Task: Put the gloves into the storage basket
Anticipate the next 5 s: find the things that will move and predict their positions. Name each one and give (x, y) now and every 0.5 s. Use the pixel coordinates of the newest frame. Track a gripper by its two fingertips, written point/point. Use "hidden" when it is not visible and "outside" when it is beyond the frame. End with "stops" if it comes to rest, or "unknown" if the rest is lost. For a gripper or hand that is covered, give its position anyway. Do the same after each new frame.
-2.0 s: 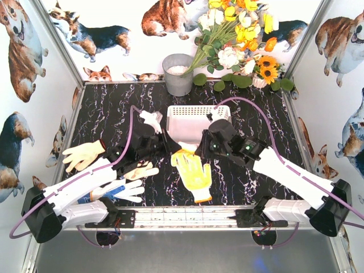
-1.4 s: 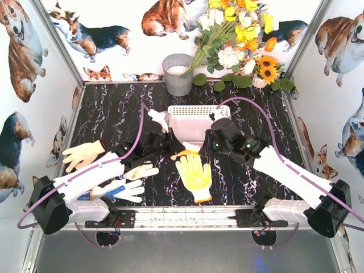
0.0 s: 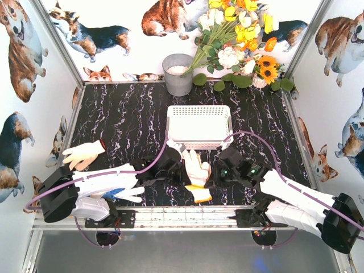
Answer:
white glove with yellow palm: (196, 169) (200, 172) (204, 175) (207, 180) (208, 182) (208, 184) stops
white glove with yellow palm: (196, 177) (199, 178) (203, 180) (207, 183) (207, 184) (208, 185) stops
left gripper: (191, 184)/(188, 185) (193, 190)/(191, 192) (198, 194)/(196, 196) (203, 199)/(201, 200) (205, 204)/(203, 205) (208, 207)/(206, 208) (211, 211)/(208, 212) (208, 211)/(205, 211) (197, 204)/(192, 203) (202, 207)/(196, 205) (205, 207)/(197, 206)
right gripper: (204, 186)/(206, 187) (206, 190)/(209, 192) (211, 194)/(213, 196) (215, 198)/(217, 200) (216, 203)/(219, 205) (218, 205)/(220, 206) (220, 206)/(222, 207) (220, 207)/(224, 207) (218, 205)/(226, 206) (216, 206)/(226, 207) (216, 208)/(226, 208)

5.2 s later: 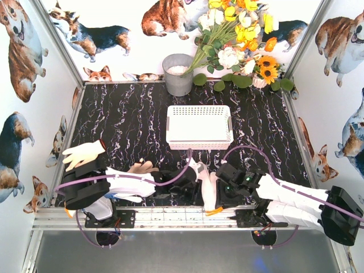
white glove with yellow palm: (208, 186) (204, 181) (201, 178) (202, 178) (203, 179) (203, 180) (204, 181) stops
white glove with yellow palm: (208, 187) (204, 183) (202, 180) (202, 180) (203, 180) (203, 181) (204, 182) stops
left gripper: (203, 205)/(195, 204) (200, 198)/(191, 198) (198, 193)/(188, 193) (197, 197)/(187, 197) (197, 201)/(187, 200) (197, 204)/(187, 203) (198, 204)/(188, 203) (200, 205)/(189, 203) (200, 202)/(189, 201) (207, 197)/(195, 198) (208, 200)/(197, 200)
right gripper: (216, 208)/(225, 208) (211, 203)/(220, 203) (207, 199)/(216, 199) (209, 200)/(218, 200) (210, 202)/(220, 201) (212, 202)/(221, 202) (212, 202)/(221, 202) (213, 202)/(222, 202) (212, 199)/(222, 200) (211, 195)/(220, 195) (209, 196)/(220, 196)

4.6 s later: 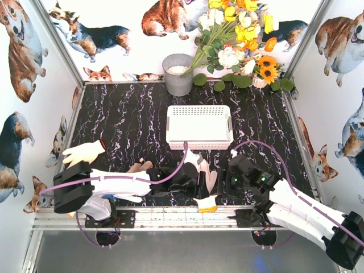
white glove with yellow palm: (204, 183) (204, 183) (204, 183) (204, 182) (203, 182) (200, 178) (197, 173) (197, 173) (197, 172) (197, 172) (193, 169)
white glove with yellow palm: (205, 183) (205, 183) (205, 183) (205, 183) (203, 183) (202, 179) (198, 175) (198, 174) (198, 173) (198, 173) (194, 171)
left gripper: (209, 196)/(197, 198) (208, 201)/(197, 201) (206, 203)/(197, 203) (204, 202)/(195, 203) (201, 194)/(192, 198) (197, 187)/(189, 199) (185, 180)/(207, 202) (189, 175)/(210, 199) (192, 173)/(209, 190) (190, 179)/(205, 188) (183, 181)/(191, 186)
right gripper: (210, 194)/(220, 195) (209, 197)/(220, 196) (207, 198)/(220, 198) (206, 200)/(220, 200) (207, 199)/(222, 199) (206, 192)/(223, 195) (209, 184)/(223, 193) (211, 181)/(223, 193) (211, 178)/(223, 192) (209, 175)/(222, 190) (201, 168)/(218, 182)

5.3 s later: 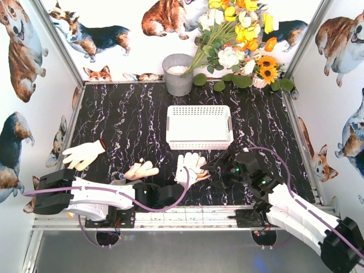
white glove with yellow palm: (192, 169) (191, 169) (189, 168) (187, 168) (193, 153) (200, 137) (199, 134) (198, 131) stops
left gripper: (181, 180)/(188, 184) (181, 179)/(187, 183) (182, 179)/(187, 182) (183, 178)/(187, 181) (190, 158)/(193, 161) (198, 137)/(201, 139) (198, 131)/(200, 133) (196, 126)/(199, 128) (194, 124)/(196, 126) (188, 127)/(191, 129) (180, 127)/(184, 130)
right gripper: (200, 168)/(212, 184) (198, 169)/(207, 182) (196, 170)/(203, 180) (195, 172)/(199, 177) (199, 156)/(203, 160) (204, 140)/(207, 143) (203, 134)/(206, 137) (201, 129)/(204, 132) (200, 128)/(202, 131) (197, 132)/(200, 134) (194, 131)/(197, 134)

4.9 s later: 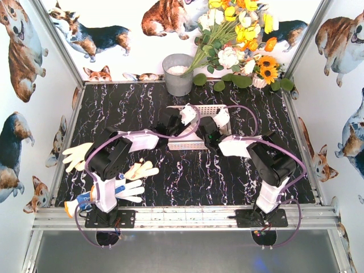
left gripper: (182, 129)/(185, 131) (174, 125)/(180, 127) (162, 132)/(169, 133) (149, 140)/(158, 139) (146, 143)/(156, 142) (143, 146)/(154, 144) (141, 149)/(152, 147) (137, 150)/(147, 149) (128, 145)/(136, 144) stops
right gripper: (196, 133)/(198, 135) (189, 128)/(192, 131) (184, 128)/(187, 132) (178, 129)/(182, 132) (180, 127)/(184, 132) (182, 126)/(187, 132) (185, 126)/(192, 133) (195, 135)/(202, 138) (193, 137)/(203, 135) (192, 141)/(202, 139) (191, 145)/(201, 142)

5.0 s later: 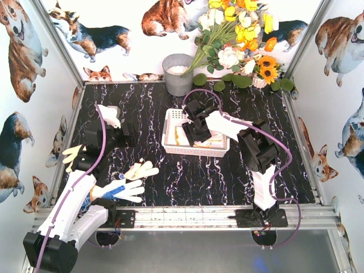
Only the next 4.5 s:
cream glove with dark cuff: (138, 172) (138, 172) (138, 172) (138, 172) (138, 172) (138, 170) (136, 167) (144, 163) (171, 168) (175, 169)
left gripper: (127, 147)/(136, 146) (126, 148)/(135, 146) (125, 149)/(134, 147) (122, 159)/(132, 154) (129, 170)/(141, 166) (130, 168)/(138, 166) (131, 160)/(135, 158) (149, 147)/(151, 145) (175, 153)/(177, 151) (179, 155)/(181, 152)
right gripper: (191, 146)/(201, 142) (189, 139)/(199, 137) (187, 133)/(197, 131) (202, 135)/(208, 141) (209, 149)/(218, 156) (207, 153)/(218, 160) (204, 155)/(216, 161) (196, 160)/(207, 164) (185, 166)/(189, 169) (183, 160)/(188, 164)

